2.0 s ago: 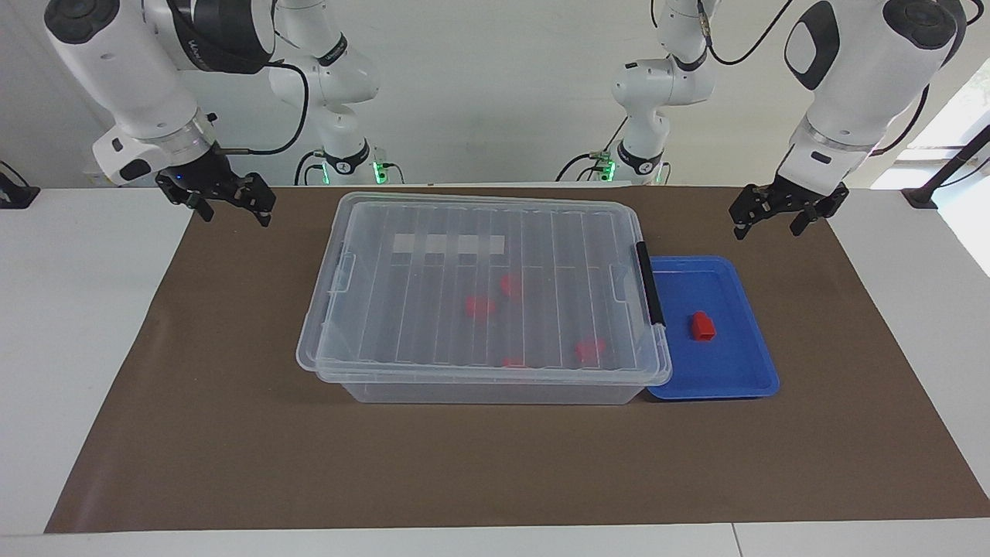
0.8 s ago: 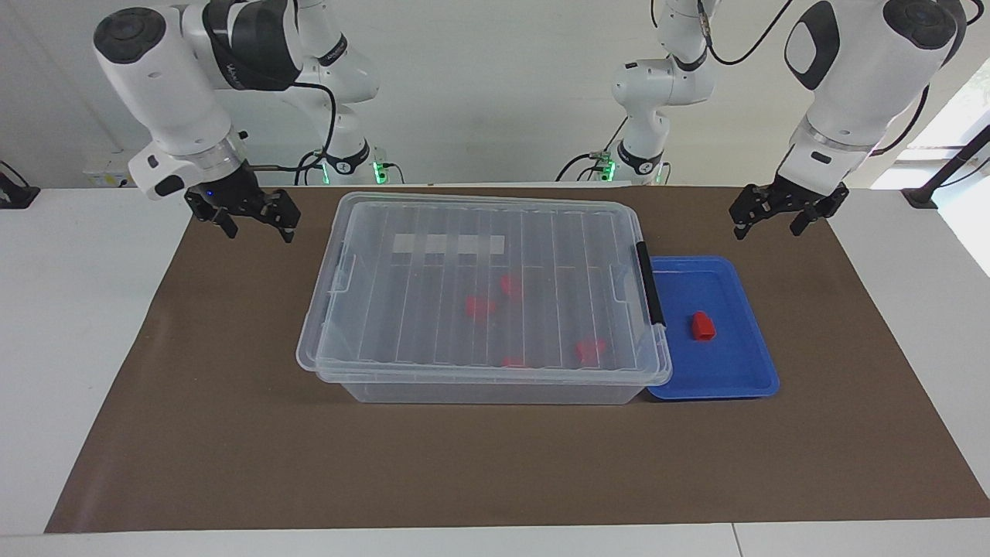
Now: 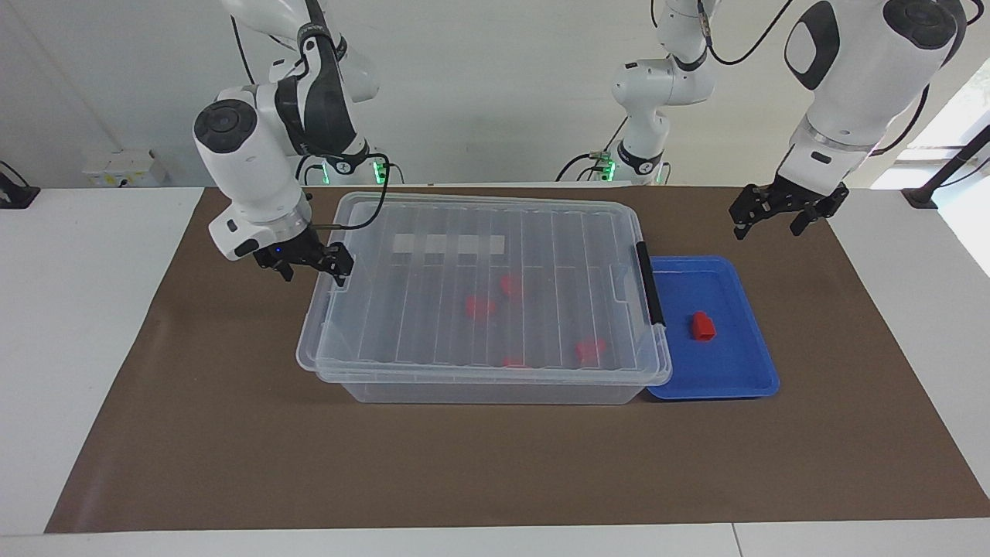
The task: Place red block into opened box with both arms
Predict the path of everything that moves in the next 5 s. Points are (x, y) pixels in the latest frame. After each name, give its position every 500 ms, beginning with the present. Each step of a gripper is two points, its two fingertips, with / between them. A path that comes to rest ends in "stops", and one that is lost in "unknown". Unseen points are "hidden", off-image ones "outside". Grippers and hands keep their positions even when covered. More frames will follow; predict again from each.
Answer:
clear plastic lid: (484, 285) (484, 285) (476, 285) (439, 283) (414, 282) (390, 282) (382, 281) (374, 280) stops
red block: (702, 326) (702, 326) (702, 326) (702, 326) (702, 326) (702, 326) (703, 327) (707, 324) (726, 296) (714, 278) (634, 267)
robot's left gripper: (744, 234)/(797, 229) (745, 234)/(797, 229) (745, 234)/(797, 229) (745, 237)/(797, 232) (735, 272)/(784, 267) (708, 319)/(752, 315) (697, 329)/(738, 327) (697, 330)/(716, 328) (713, 308)/(728, 305) (695, 274)/(712, 272) (604, 268)/(621, 265)
robot's right gripper: (291, 277)/(339, 282) (290, 274)/(337, 278) (269, 276)/(317, 279) (235, 277)/(283, 279) (210, 276)/(258, 276) (189, 274)/(238, 273) (178, 273)/(228, 271) (171, 272)/(221, 269) (166, 271)/(217, 268) (174, 255)/(228, 251) (217, 222)/(273, 221)

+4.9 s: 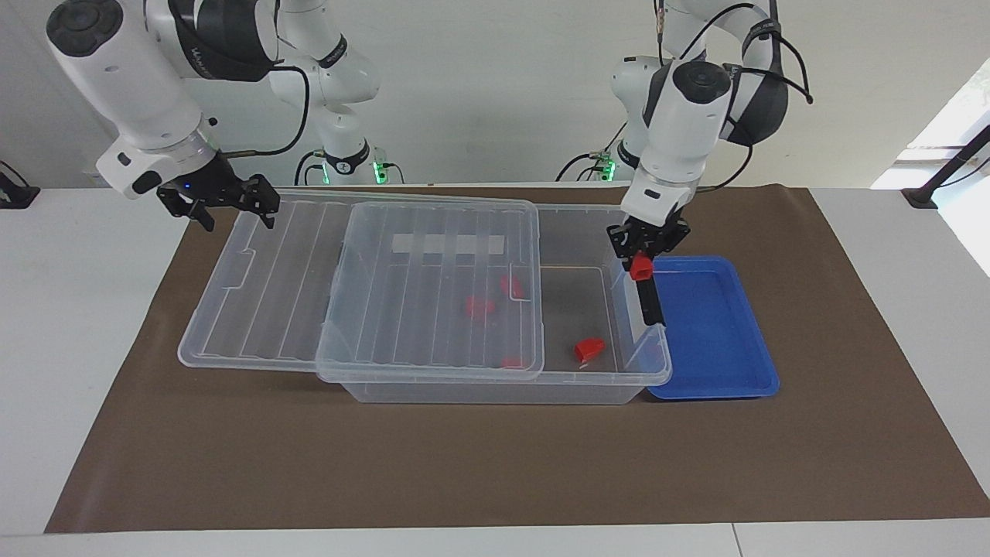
red block: (640, 266) (592, 271) (583, 294) (581, 297) (586, 300) (592, 302) stops
robot's left gripper: (617, 268)/(633, 265) (577, 289)/(592, 286) (574, 298)/(589, 295) (570, 301)/(584, 298) (558, 300)/(597, 293) (569, 282)/(610, 274) (608, 249)/(652, 241) (668, 251)/(713, 243) (724, 255)/(772, 246) (747, 246)/(795, 236) (746, 246)/(794, 236)
robot's right gripper: (216, 223)/(271, 221) (232, 218)/(287, 218) (231, 217)/(286, 218) (231, 216)/(286, 218) (231, 216)/(286, 218) (231, 216)/(286, 218) (231, 217)/(286, 218) (194, 244)/(232, 243) (188, 264)/(188, 264) (207, 275)/(207, 275) (229, 277)/(230, 277)

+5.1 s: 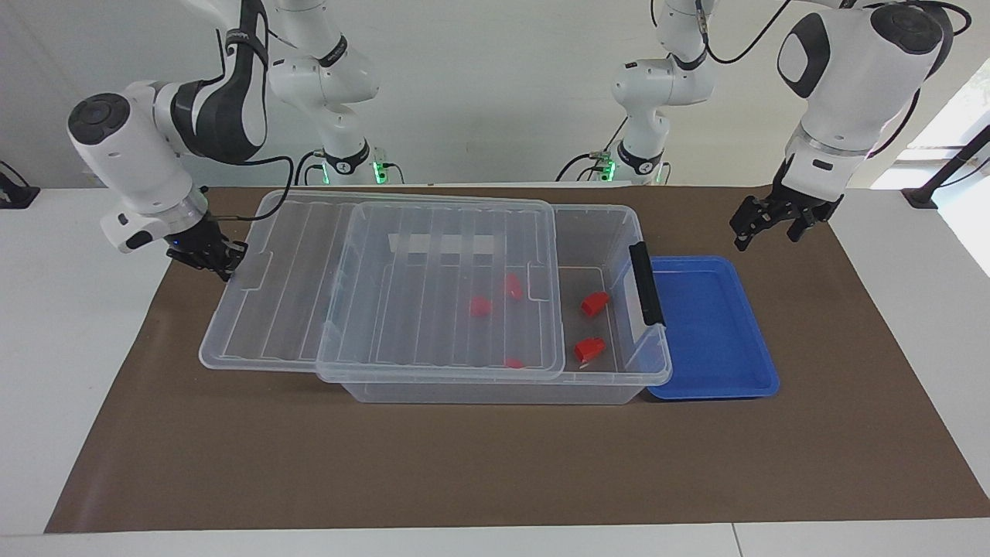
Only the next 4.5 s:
clear plastic lid: (391, 282) (430, 283) (452, 283) (472, 285) (484, 285) stops
robot's right gripper: (234, 278)/(234, 278) (265, 282)/(266, 282) (287, 286)/(287, 286) (303, 287)/(303, 287) (317, 286)/(317, 286) (316, 281)/(316, 281) (270, 231)/(284, 233) (203, 212)/(256, 217) stops

